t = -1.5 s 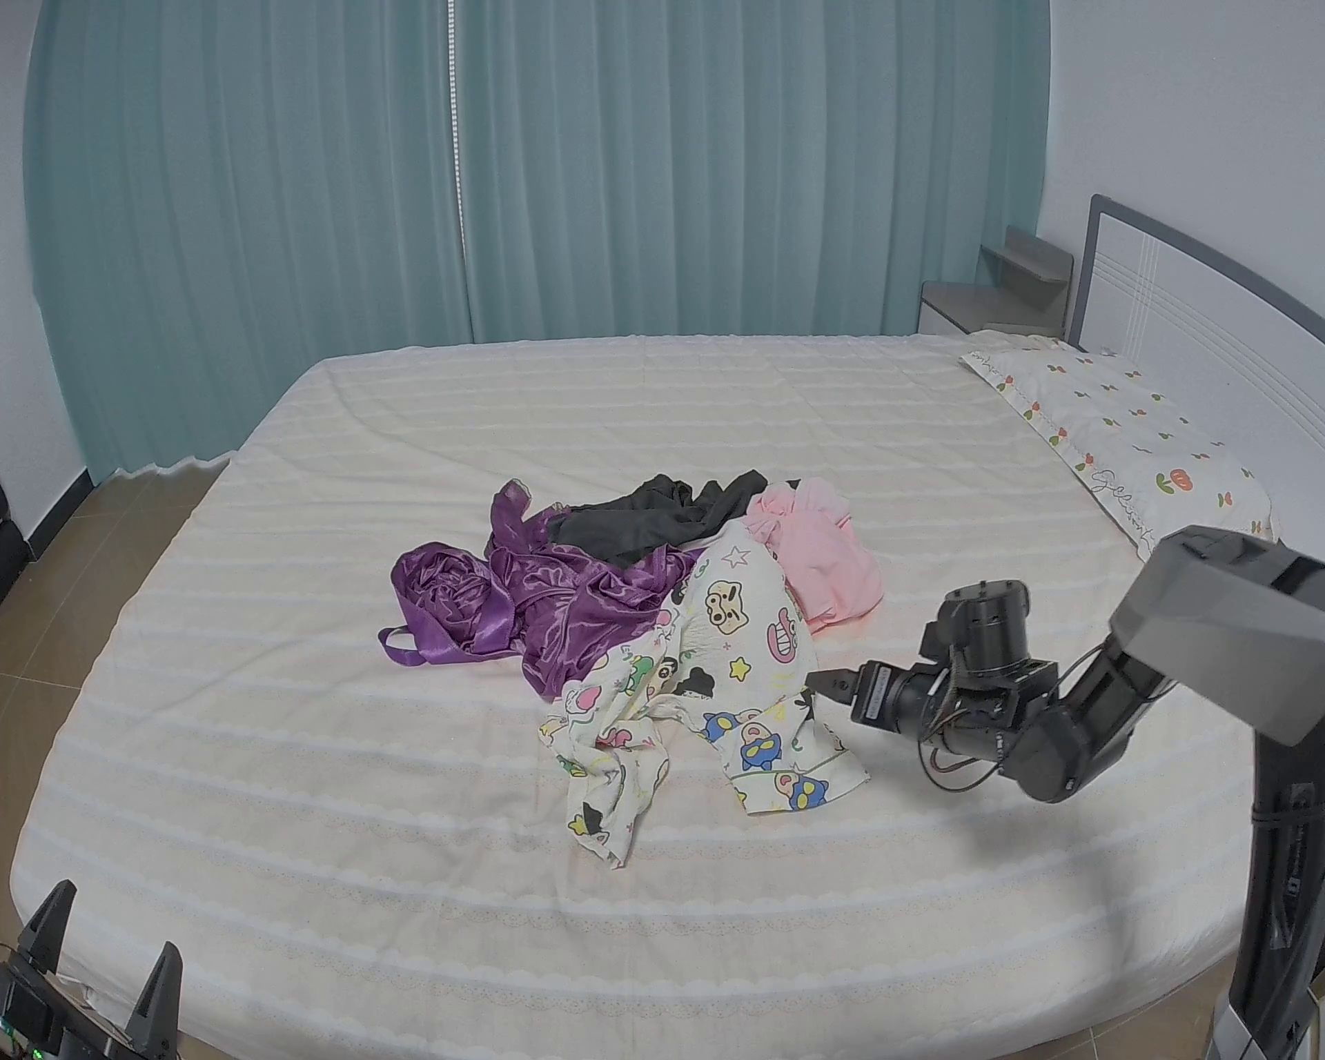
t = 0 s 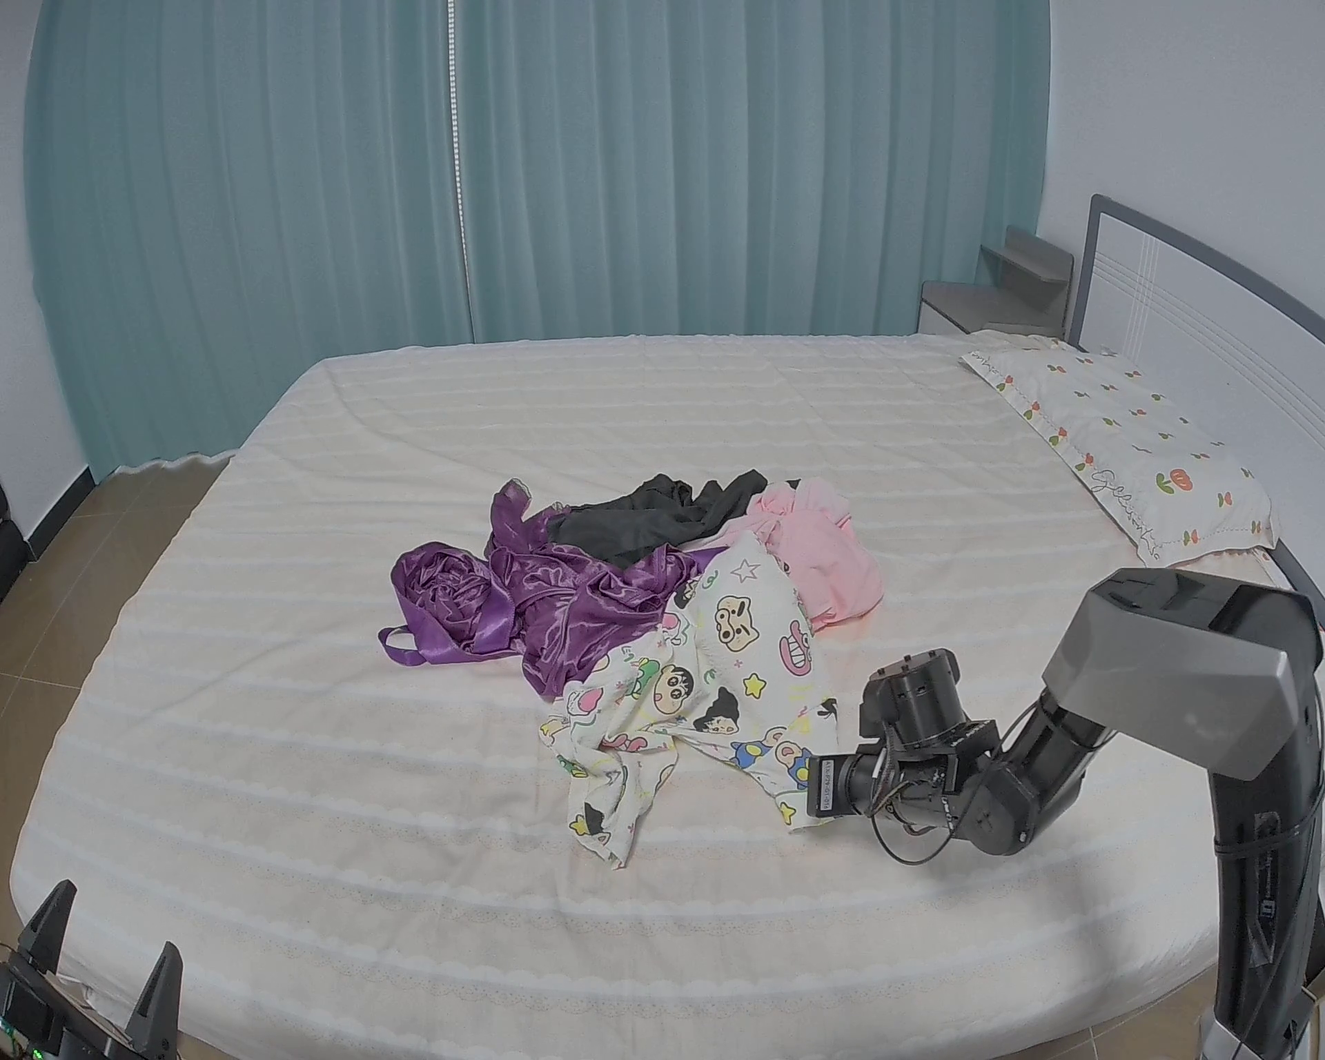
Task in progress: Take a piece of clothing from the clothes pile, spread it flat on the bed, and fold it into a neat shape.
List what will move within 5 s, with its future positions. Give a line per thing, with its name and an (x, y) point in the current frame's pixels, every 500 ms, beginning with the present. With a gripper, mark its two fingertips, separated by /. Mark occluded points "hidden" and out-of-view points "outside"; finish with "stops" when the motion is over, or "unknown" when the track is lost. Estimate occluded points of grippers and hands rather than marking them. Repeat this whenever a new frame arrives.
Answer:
white cartoon-print pajama shirt: (704, 694) (723, 698) (714, 725) (752, 679) (750, 666) (748, 658) (745, 656) (764, 671) (785, 689) (788, 646) (750, 530)
robot's left gripper: (73, 885)/(170, 944) (73, 885)/(170, 944) (48, 840)/(140, 917) (188, 755)/(274, 881) (459, 767)/(548, 872) (603, 789)/(702, 849) (614, 752)/(718, 783) (647, 795)/(654, 797) (570, 754)/(575, 755) (477, 618)/(482, 618) (394, 317)/(400, 314)
robot's right gripper: (818, 776)/(822, 776) (833, 736)/(838, 736) (854, 605)/(858, 605) (862, 480)/(865, 481) (847, 405)/(850, 408) (831, 381)/(835, 384) (824, 382)/(827, 385) (831, 393)/(835, 396) (898, 482)/(901, 484) (990, 406)/(993, 409) (1059, 150)/(1062, 156)

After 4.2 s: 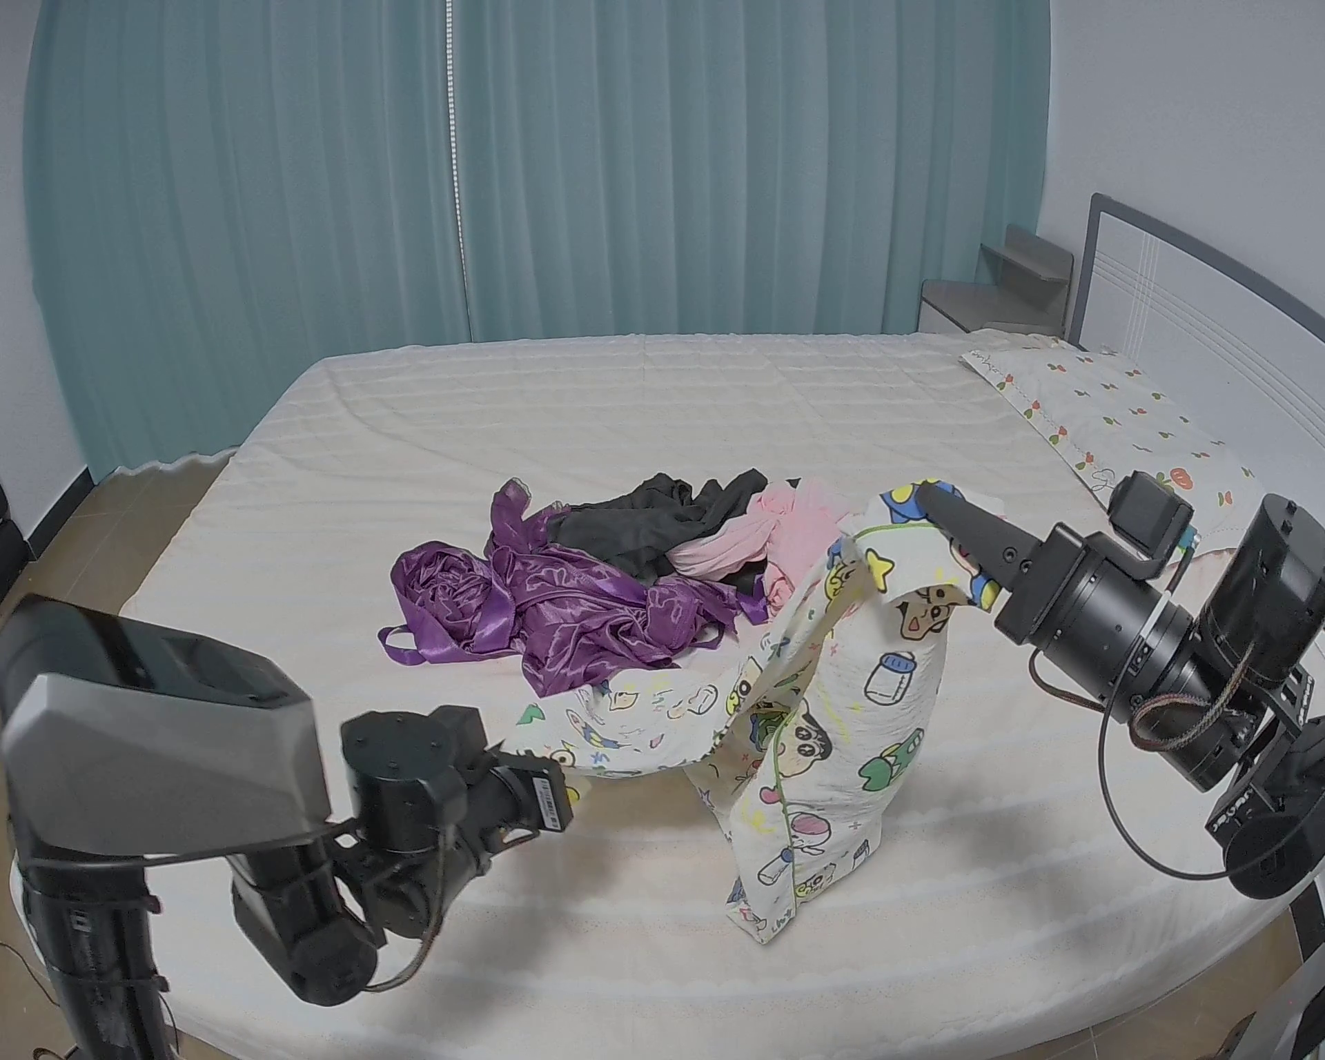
white cartoon-print pajama shirt: (797, 700) (783, 611) (729, 476) (725, 590) (734, 613) (745, 614) (756, 615) (783, 594) (807, 576) (818, 590) (845, 596)
robot's left gripper: (529, 716)/(534, 717) (458, 505)/(464, 504) (367, 299)/(372, 296) (400, 460)/(405, 457) (411, 489)/(417, 487) (439, 491)/(445, 489) (472, 457)/(478, 455) (522, 435)/(528, 432) (541, 410)/(547, 407) (529, 429)/(535, 426) (504, 463)/(510, 460)
robot's right gripper: (937, 489)/(940, 491) (1015, 320)/(1018, 324) (1055, 171)/(1058, 176) (1013, 344)/(1016, 348) (1031, 353)/(1035, 357) (1045, 354)/(1048, 358) (1071, 332)/(1074, 336) (1118, 302)/(1121, 307) (1145, 299)/(1147, 304) (1164, 321)/(1167, 325) (1213, 337)/(1214, 341)

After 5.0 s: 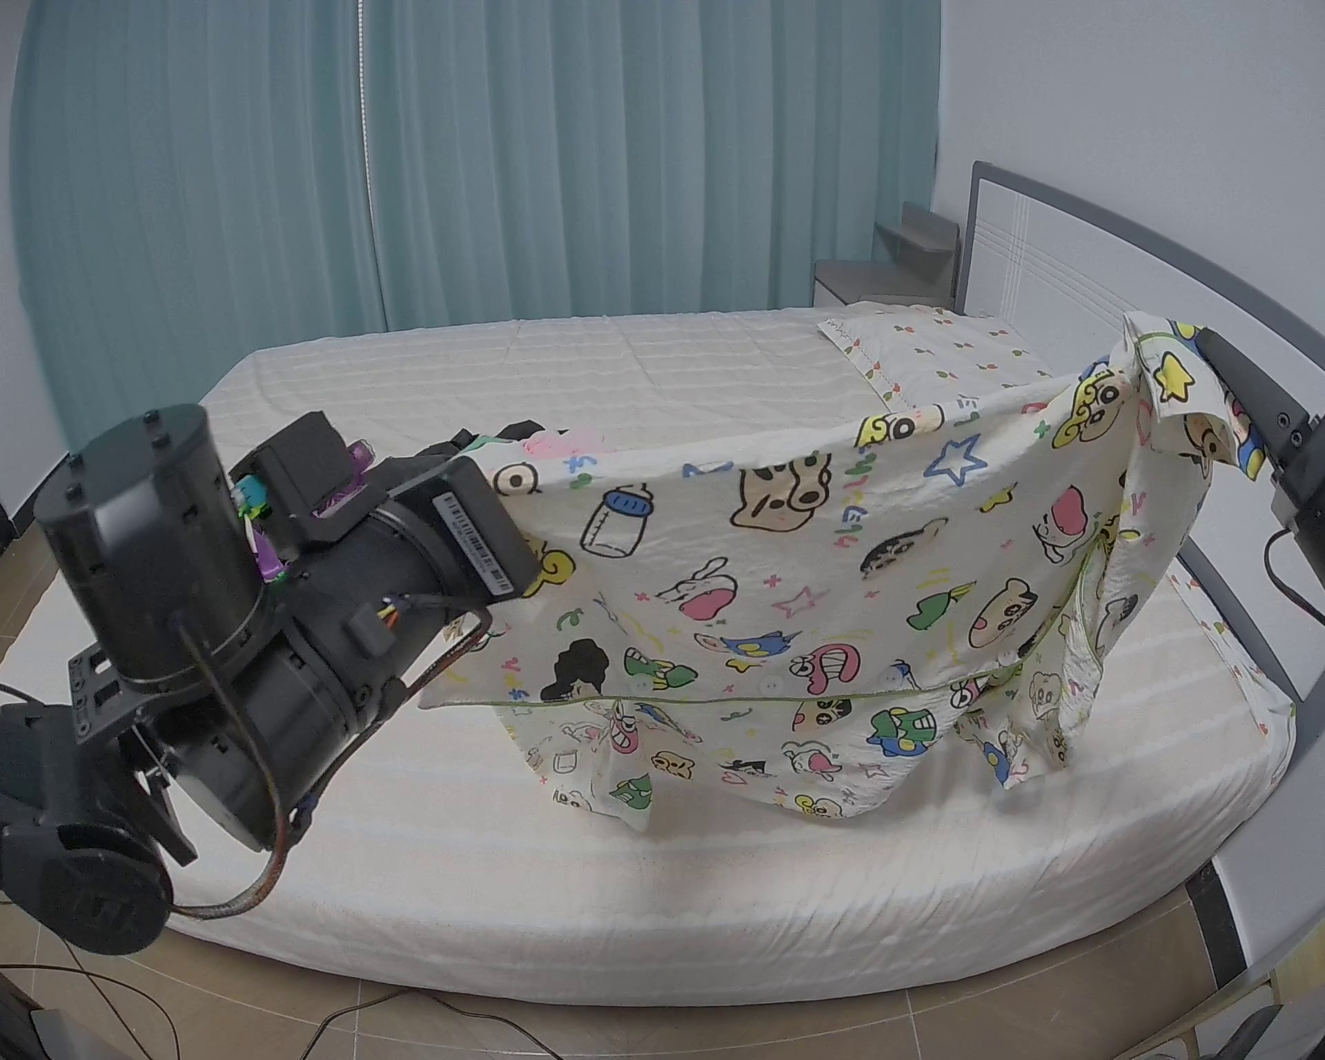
white cartoon-print pajama shirt: (845, 596) (821, 675) (799, 713) (784, 710) (776, 739) (777, 764) (779, 783) (780, 795) stops
robot's left gripper: (504, 463)/(510, 460) (407, 457)/(413, 455) (463, 531)/(469, 530) (519, 516)/(524, 515) (554, 533)/(559, 532) (577, 581)/(598, 577) (498, 627)/(579, 607) (459, 680)/(535, 665) (448, 674)/(523, 648) (472, 630)/(540, 579) (453, 619)/(511, 552)
robot's right gripper: (1213, 337)/(1214, 341) (1271, 360)/(1270, 363) (1167, 424)/(1169, 426) (1075, 416)/(1078, 419) (1029, 435)/(1033, 437) (958, 502)/(994, 521) (955, 472)/(1002, 518) (996, 505)/(1043, 549) (1008, 562)/(1057, 602) (999, 712)/(1058, 721) (987, 743)/(1049, 738)

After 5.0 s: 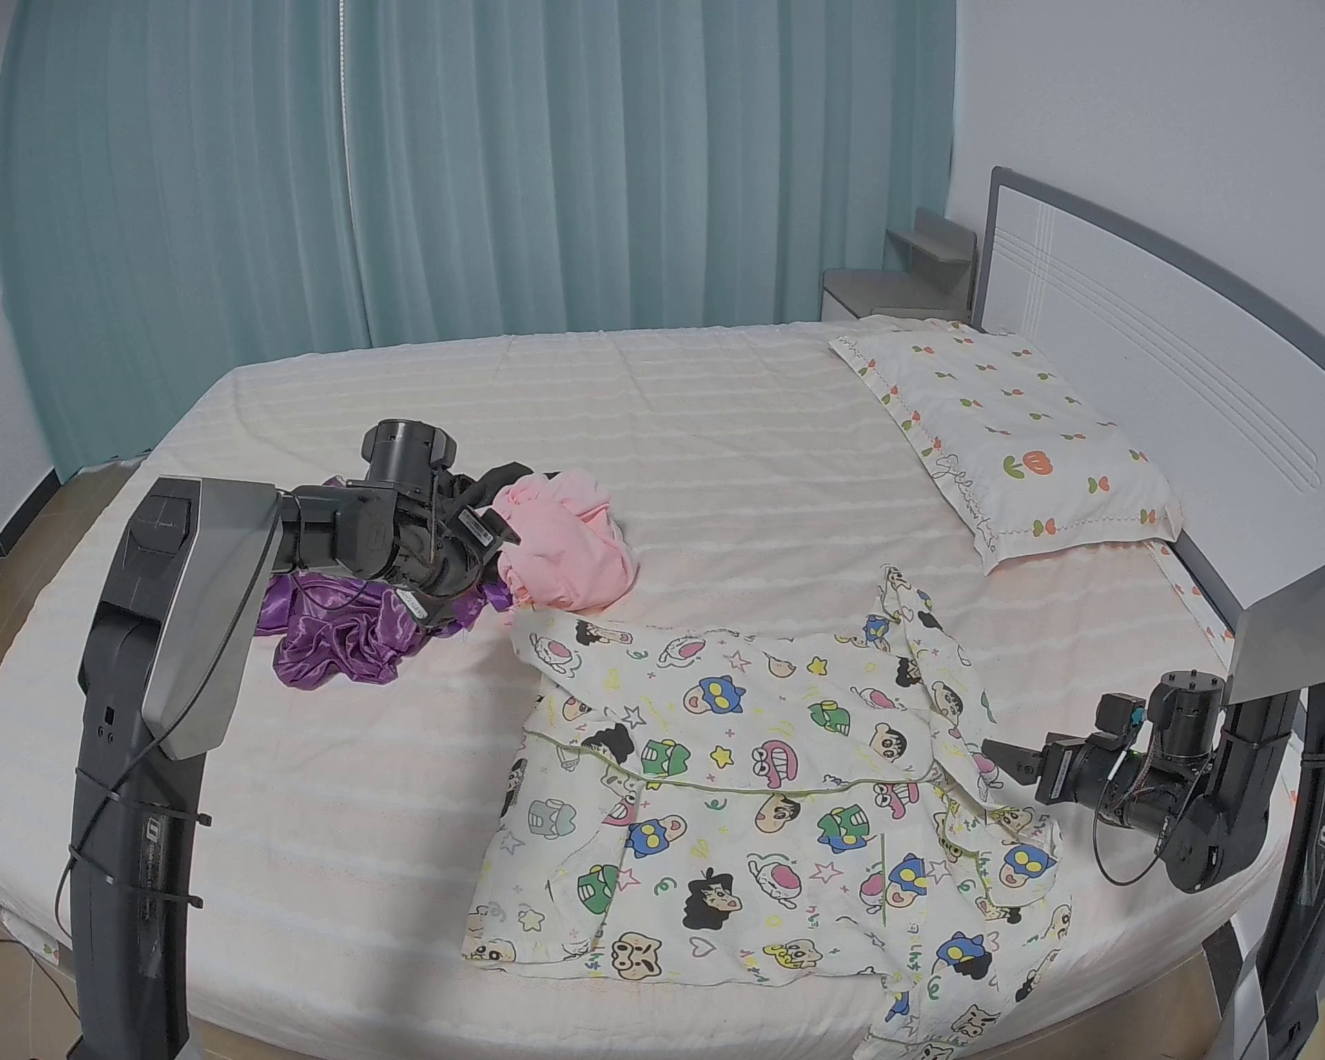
white cartoon-print pajama shirt: (774, 795) (774, 795) (774, 795) (776, 795) (778, 795) (787, 794) (797, 793) stops
robot's left gripper: (453, 619)/(511, 552) (440, 636)/(496, 563) (437, 545)/(487, 462) (408, 628)/(458, 540) (403, 649)/(452, 555) (411, 654)/(461, 561) (415, 663)/(466, 571) (425, 692)/(478, 605) (504, 808)/(569, 730) (548, 886)/(624, 820) (557, 893)/(643, 842)
robot's right gripper: (987, 743)/(1049, 738) (980, 770)/(1047, 747) (949, 772)/(1023, 740) (923, 794)/(998, 750) (985, 747)/(988, 745) (1037, 721)/(1041, 720) (1079, 701)/(1082, 701) (1095, 699)/(1102, 702) (1094, 668)/(1139, 705) (1083, 679)/(1113, 739) (1067, 686)/(1098, 751)

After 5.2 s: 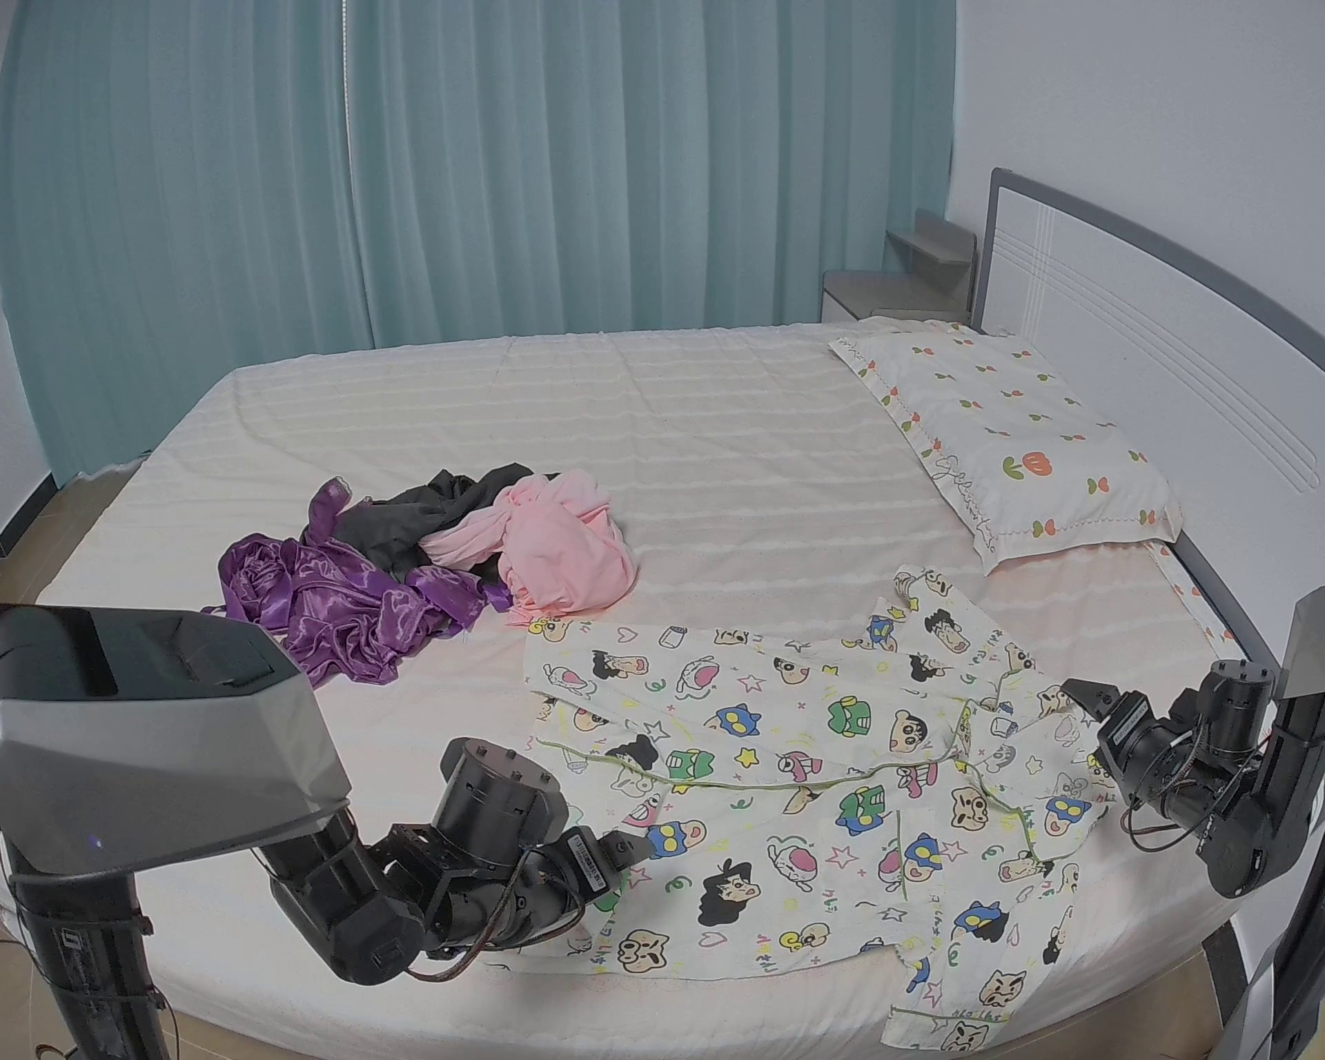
white cartoon-print pajama shirt: (805, 795) (805, 795) (805, 795) (804, 795) (803, 794) (801, 793) (801, 791) (801, 735) (799, 722) stops
robot's left gripper: (557, 899)/(645, 850) (555, 886)/(644, 847) (572, 851)/(576, 849) (531, 748)/(535, 746) (512, 739)/(516, 736) (456, 768)/(522, 717) (451, 820)/(514, 758) (475, 841)/(545, 787) (470, 848)/(554, 812) (504, 825)/(578, 796) (522, 811)/(526, 809)
robot's right gripper: (1067, 686)/(1098, 751) (1066, 687)/(1097, 751) (1064, 687)/(1095, 751) (1062, 687)/(1093, 751) (1061, 689)/(1093, 752) (1048, 736)/(1088, 791) (1034, 791)/(1084, 836) (1032, 798)/(1084, 840) (1022, 813)/(1080, 846) (1010, 832)/(1072, 860) (979, 889)/(1053, 893)

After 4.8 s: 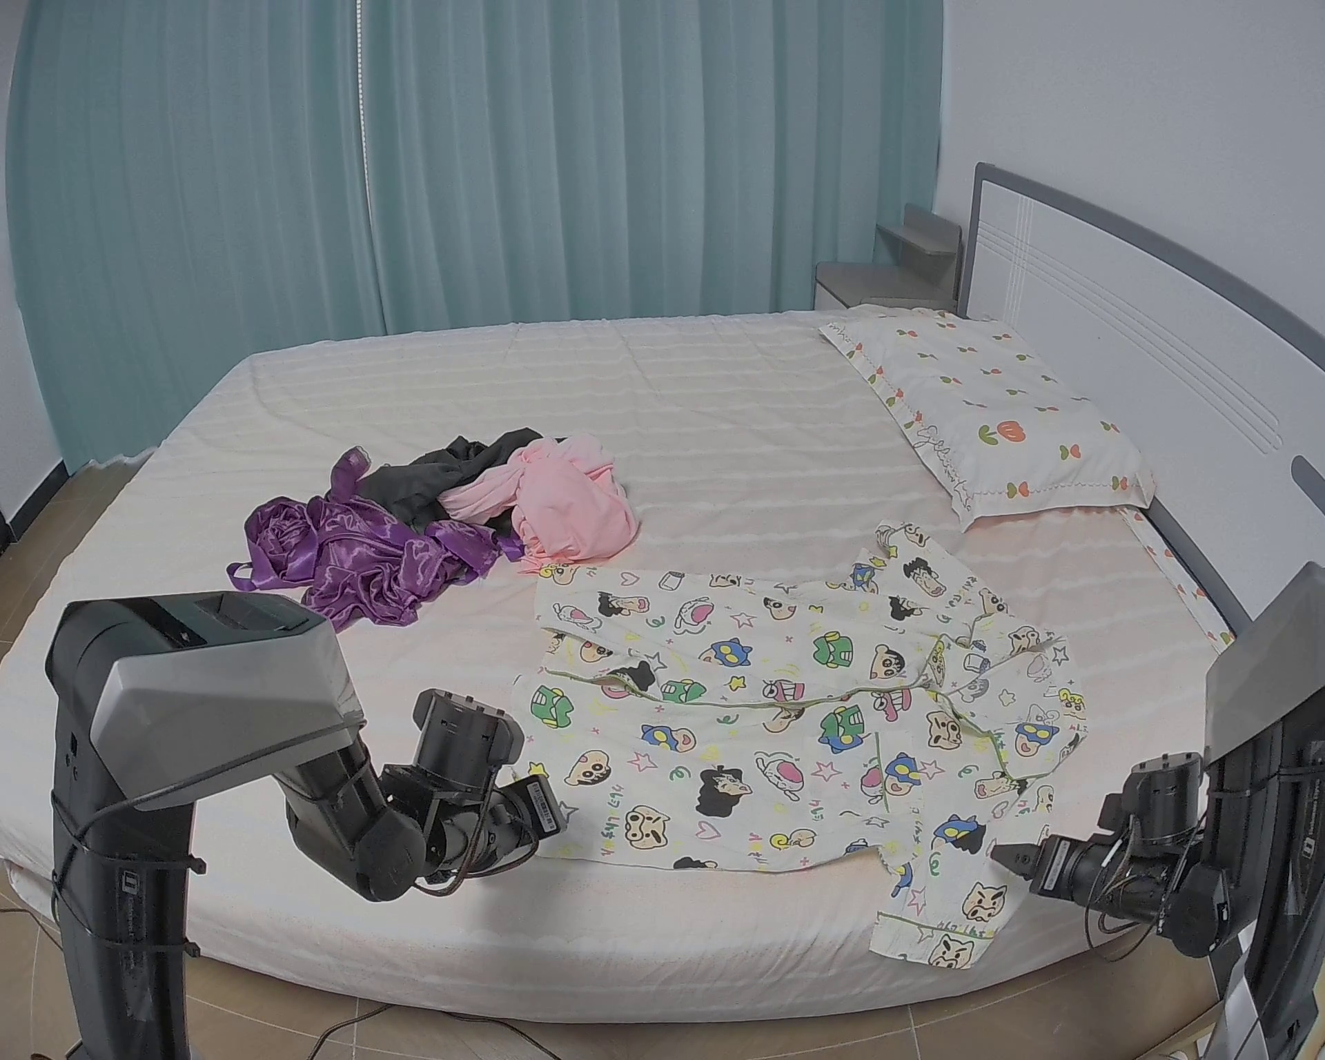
white cartoon-print pajama shirt: (799, 720) (799, 720) (799, 720) (801, 724) (801, 728) (803, 738) (803, 752) (805, 762) (805, 760) (805, 762) (807, 795)
robot's left gripper: (531, 814)/(535, 812) (521, 810)/(525, 809) (523, 815)/(527, 813) (524, 835)/(528, 834) (518, 846)/(522, 845) (514, 871)/(519, 870) (501, 912)/(505, 912) (491, 931)/(495, 931) (464, 929)/(536, 925) (453, 873)/(551, 854) (460, 808)/(542, 757)
robot's right gripper: (994, 858)/(1065, 871) (957, 903)/(1034, 901) (988, 898)/(992, 898) (1017, 900)/(1020, 899) (1032, 907)/(1036, 906) (1038, 928)/(1041, 927) (1052, 941)/(1056, 940) (1063, 952)/(1066, 950) (1028, 964)/(1097, 936) (1044, 884)/(1126, 860) (1058, 808)/(1138, 801)

